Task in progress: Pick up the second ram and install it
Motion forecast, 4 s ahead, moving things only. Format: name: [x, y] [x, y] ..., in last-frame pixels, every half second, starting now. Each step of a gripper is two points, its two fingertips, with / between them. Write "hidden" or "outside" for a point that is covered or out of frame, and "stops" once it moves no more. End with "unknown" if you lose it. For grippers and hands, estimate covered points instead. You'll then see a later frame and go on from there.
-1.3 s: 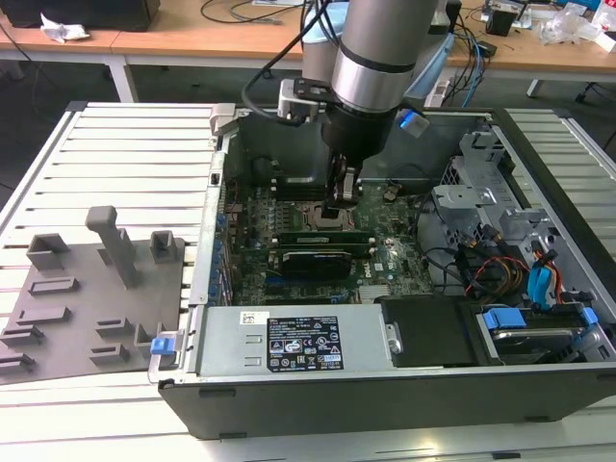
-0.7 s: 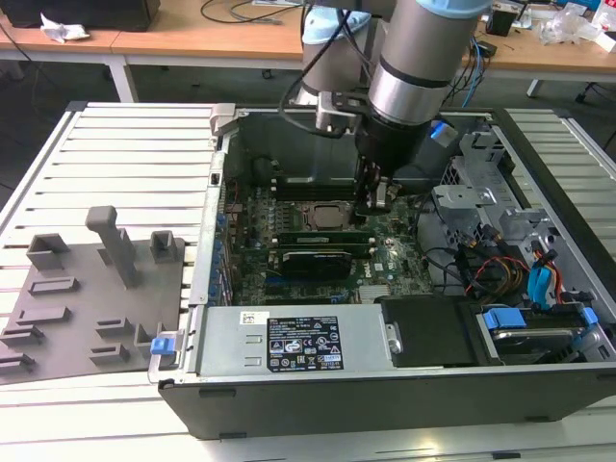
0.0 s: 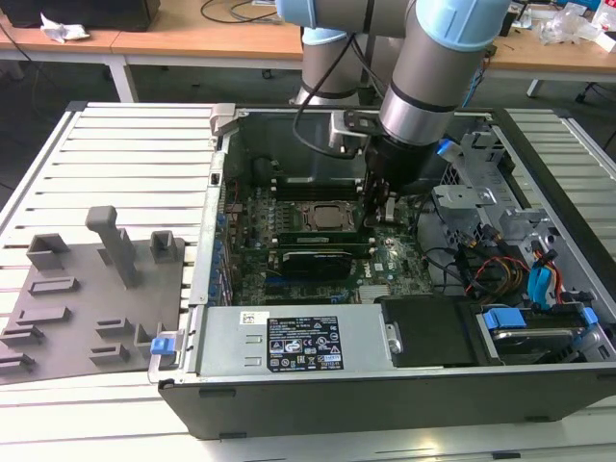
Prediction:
gripper: [358, 250]/[358, 250] [358, 254]/[358, 254] [358, 251]/[358, 251] [346, 245]/[346, 245] [323, 250]/[323, 251] [296, 255]/[296, 256] [290, 256]/[290, 257] [306, 251]/[306, 252] [311, 245]/[311, 245]

